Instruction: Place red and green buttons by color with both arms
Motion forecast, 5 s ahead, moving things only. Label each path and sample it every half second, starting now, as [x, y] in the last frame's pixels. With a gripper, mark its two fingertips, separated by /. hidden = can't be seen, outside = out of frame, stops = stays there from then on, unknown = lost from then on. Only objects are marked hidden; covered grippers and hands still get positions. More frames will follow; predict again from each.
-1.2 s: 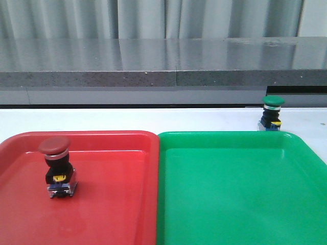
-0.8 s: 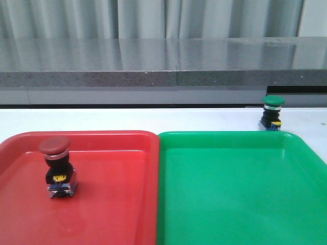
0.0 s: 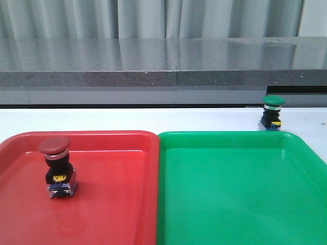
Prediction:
green push button: [271, 115] [271, 115] [271, 115] [271, 115] [272, 115] [270, 81] [239, 84] [216, 134] [222, 163] stops
robot's right gripper: outside outside [271, 58]/[304, 63] [259, 92]/[288, 95] [263, 111]/[287, 113] [270, 83]/[289, 85] [212, 67]/[234, 68] [201, 137]/[226, 137] [193, 159]/[237, 160] [243, 79]/[271, 81] outside

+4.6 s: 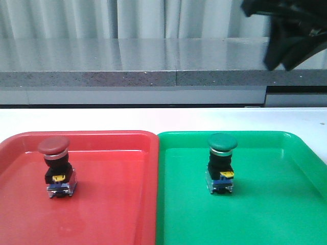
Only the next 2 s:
robot's right gripper: [260, 71]/[280, 73] outside outside stops

